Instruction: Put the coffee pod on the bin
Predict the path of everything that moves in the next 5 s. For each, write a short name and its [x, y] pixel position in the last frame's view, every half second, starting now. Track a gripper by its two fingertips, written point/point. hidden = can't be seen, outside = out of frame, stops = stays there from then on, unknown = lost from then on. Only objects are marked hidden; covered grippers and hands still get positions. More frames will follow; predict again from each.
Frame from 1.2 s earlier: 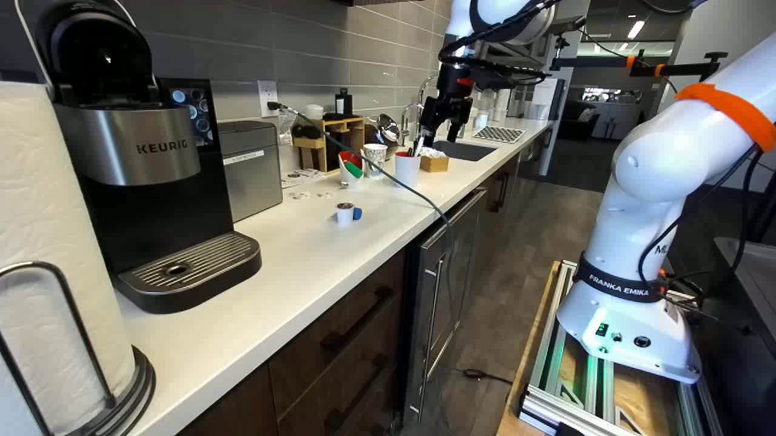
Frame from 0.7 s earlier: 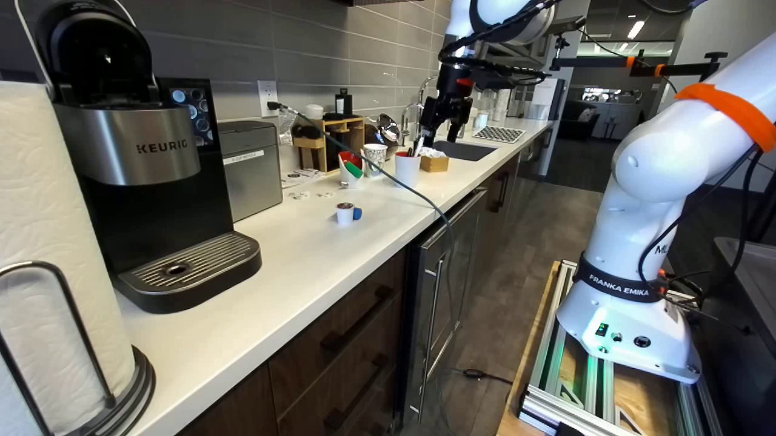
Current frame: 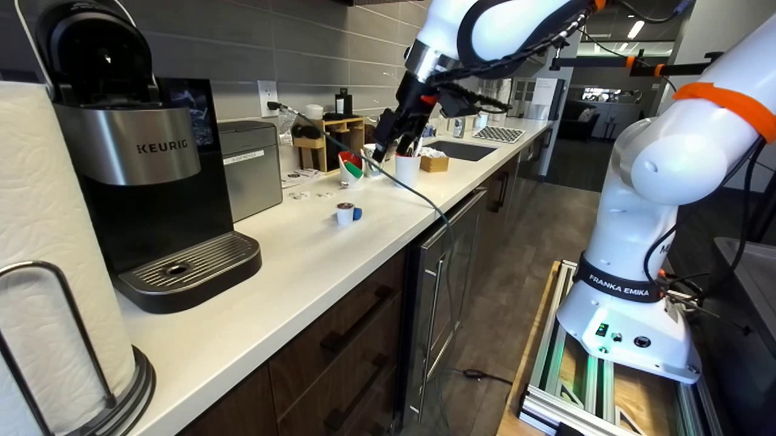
white coffee pod: [344, 214] [344, 214] [344, 214] [344, 214] [344, 214] [342, 208] [312, 171] [280, 133] [244, 105] hidden [221, 115]
gripper: [398, 155]/[377, 161] [378, 186]/[360, 200] [357, 189]/[340, 200] [352, 199]/[337, 211] [352, 200]/[337, 209] [345, 201]/[336, 207] [294, 133]/[281, 134] [274, 108]/[259, 107] [253, 93]/[240, 97] [211, 97]/[202, 107] [212, 96]/[203, 106]

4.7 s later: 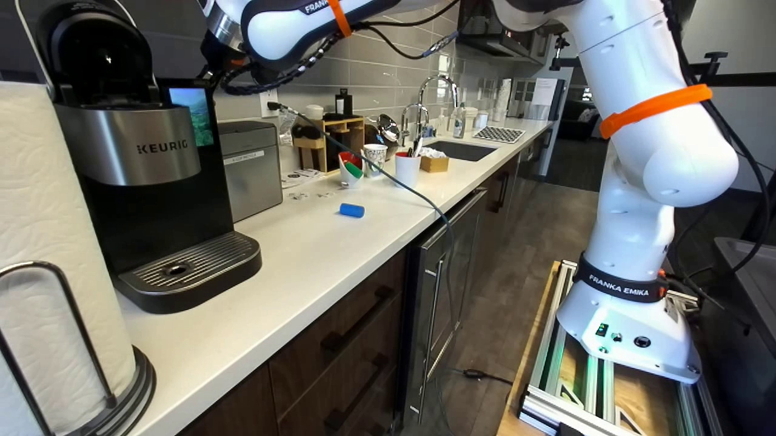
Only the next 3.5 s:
gripper: [204, 99]/[195, 109] [223, 102]/[214, 112] [230, 103]/[218, 111] [236, 107]/[219, 109] [240, 106]/[210, 105] [238, 80]/[201, 76] [243, 51]/[208, 47] [268, 42]/[239, 37]

